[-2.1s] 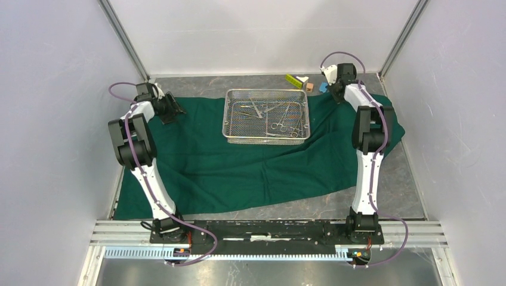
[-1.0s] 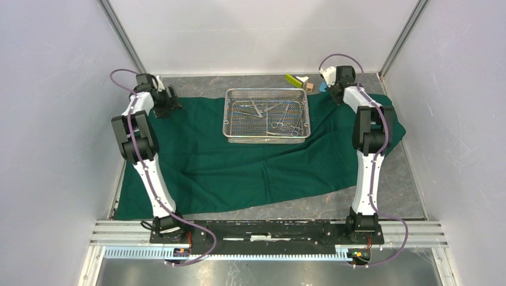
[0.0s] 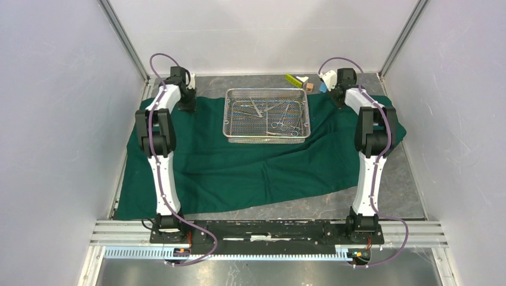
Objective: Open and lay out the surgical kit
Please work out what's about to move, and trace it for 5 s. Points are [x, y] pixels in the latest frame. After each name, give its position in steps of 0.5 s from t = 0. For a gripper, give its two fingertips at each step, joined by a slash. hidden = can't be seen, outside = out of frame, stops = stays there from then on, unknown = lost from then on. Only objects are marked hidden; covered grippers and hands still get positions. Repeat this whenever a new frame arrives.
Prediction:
green surgical drape: [251, 153] [251, 153] [251, 152] [251, 152] [251, 152] [251, 152] [252, 153] [254, 154] [258, 155] [263, 156] [268, 158]
robot's left gripper: [191, 112]/[195, 112] [190, 111]/[190, 111] [190, 109]/[190, 109] [190, 109]/[190, 109] [178, 107]/[194, 107] [169, 102]/[189, 102] [179, 126]/[198, 127] [177, 122]/[197, 123] [175, 119]/[195, 124] [173, 123]/[193, 131] [178, 153]/[191, 170]
robot's right gripper: [341, 104]/[341, 104] [341, 104]/[341, 104] [340, 106]/[340, 106] [340, 107]/[340, 107] [338, 110]/[349, 103] [372, 129]/[392, 123] [365, 155]/[382, 153] [377, 161]/[377, 161] [386, 175]/[386, 175] [394, 191]/[401, 188] [394, 193]/[410, 182]

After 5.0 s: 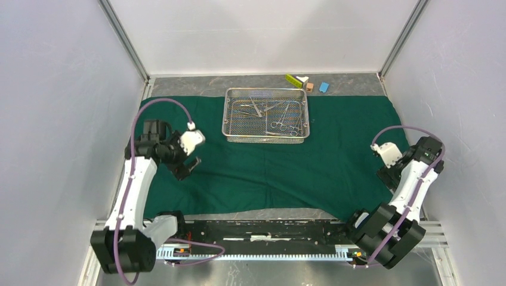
green surgical drape: [269, 158] [269, 158] [269, 158] [261, 155] [252, 151] stops
robot's left gripper: [179, 155]/[191, 173] [206, 169]/[207, 191] [227, 165]/[225, 182] [232, 160]/[231, 175] [231, 159]/[232, 174] [233, 148]/[236, 167] [234, 144]/[242, 162] stops
robot's right gripper: [394, 193]/[410, 183] [382, 214]/[397, 203] [389, 197]/[389, 197] [372, 153]/[372, 153] [350, 128]/[355, 123] [359, 128]/[374, 119] [365, 138]/[380, 137] [370, 134]/[384, 133] [373, 135]/[379, 135] [376, 133]/[376, 133] [377, 130]/[377, 130]

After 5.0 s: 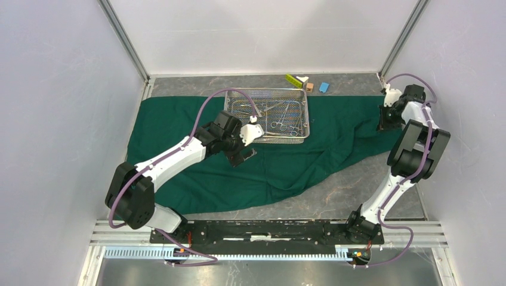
green surgical drape: [250, 150] [253, 150] [259, 152] [267, 156] [269, 157] [270, 158] stops
robot's left gripper: [234, 141]/[244, 160] [232, 139]/[242, 157] [229, 139]/[239, 159] [218, 165]/[218, 188] [215, 175]/[211, 198] [218, 193]/[210, 211] [213, 202]/[210, 210] [201, 207]/[201, 207] [210, 187]/[202, 210] [205, 142]/[216, 162] [202, 131]/[218, 146]
robot's right gripper: [378, 129]/[378, 129] [398, 146]/[398, 146] [417, 183]/[417, 183] [431, 208]/[431, 208] [433, 208]/[437, 206] [407, 179]/[421, 170] [398, 179]/[410, 172] [393, 171]/[405, 164] [380, 161]/[392, 154] [347, 122]/[362, 116] [333, 112]/[341, 109]

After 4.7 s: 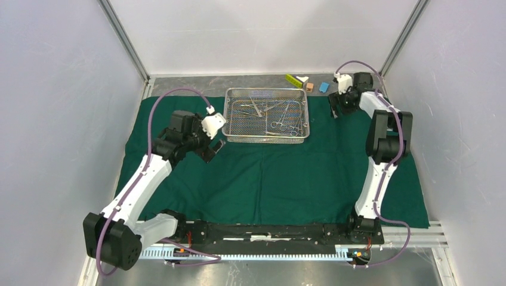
robot's left gripper: [203, 134]/[217, 151] [199, 127]/[216, 141] [193, 123]/[211, 136] [189, 122]/[207, 134] [173, 116]/[192, 118] [180, 113]/[197, 111] [165, 116]/[182, 112] [165, 117]/[178, 114] [166, 117]/[169, 117] [167, 117]/[167, 117] [163, 117]/[163, 117]
robot's right gripper: [333, 115]/[347, 110] [336, 109]/[337, 109] [337, 107]/[337, 107] [337, 106]/[337, 106] [334, 118]/[351, 112] [336, 130]/[353, 122] [340, 129]/[358, 122] stops

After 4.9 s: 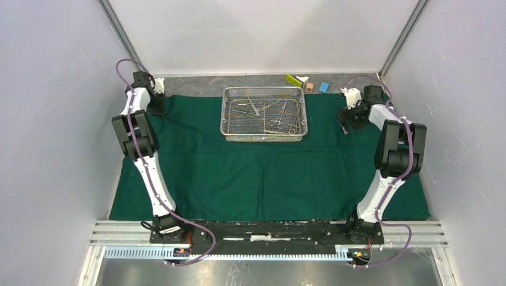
robot's left gripper: [163, 117]/[163, 117] [155, 116]/[168, 115] [173, 110]/[191, 111] [174, 107]/[192, 110] [170, 100]/[188, 104] [169, 98]/[186, 102] [164, 98]/[184, 103] [183, 163]/[195, 179] [181, 172]/[187, 191] [180, 181]/[181, 201] [177, 158]/[181, 179]
robot's right gripper: [344, 131]/[361, 123] [340, 120]/[357, 113] [322, 115]/[338, 108] [322, 113]/[338, 106] [325, 113]/[341, 106] [331, 115]/[347, 108] [345, 137]/[361, 124] [339, 184]/[348, 166] [340, 187]/[346, 167] [341, 192]/[345, 171] [341, 180]/[349, 160]

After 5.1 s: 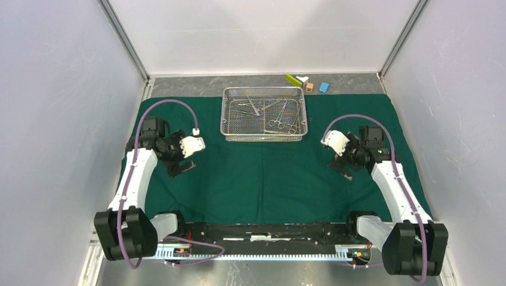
robot's left gripper: [176, 151]/[183, 171] [160, 164]/[170, 182] [153, 186]/[163, 202] [150, 190]/[159, 208] [150, 143]/[165, 157] [177, 112]/[193, 115] [185, 118]/[202, 120] [193, 117]/[199, 118] [197, 116]/[197, 116] stops
robot's right gripper: [340, 170]/[351, 151] [348, 166]/[362, 150] [349, 169]/[363, 153] [353, 168]/[367, 153] [354, 147]/[372, 135] [337, 119]/[354, 111] [329, 118]/[343, 112] [332, 116]/[335, 115] [334, 113]/[334, 113] stops

